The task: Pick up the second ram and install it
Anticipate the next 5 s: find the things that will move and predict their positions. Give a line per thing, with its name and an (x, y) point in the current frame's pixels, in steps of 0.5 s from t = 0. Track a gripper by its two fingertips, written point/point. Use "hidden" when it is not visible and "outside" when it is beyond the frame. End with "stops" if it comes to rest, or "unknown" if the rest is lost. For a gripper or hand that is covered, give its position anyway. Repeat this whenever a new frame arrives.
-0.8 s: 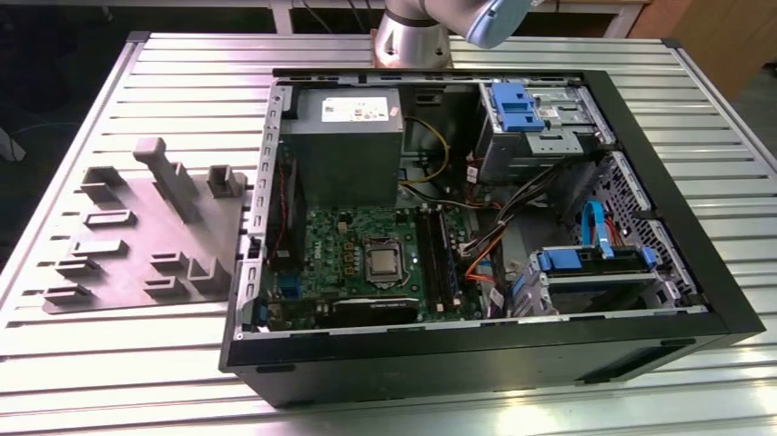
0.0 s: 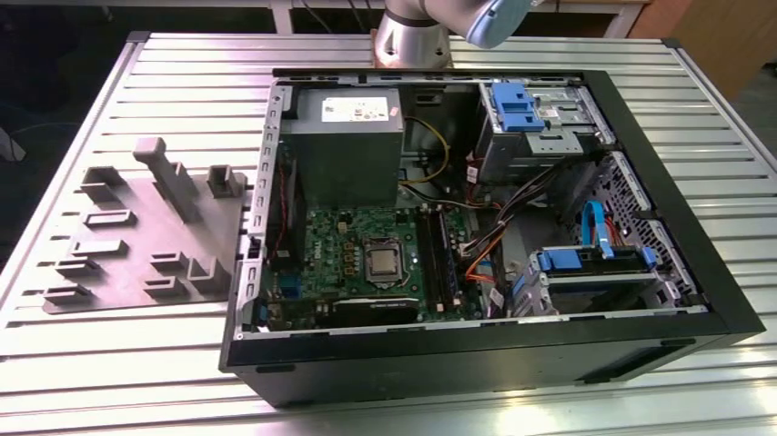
gripper: outside outside outside outside outside outside outside outside outside outside outside/(25, 1)

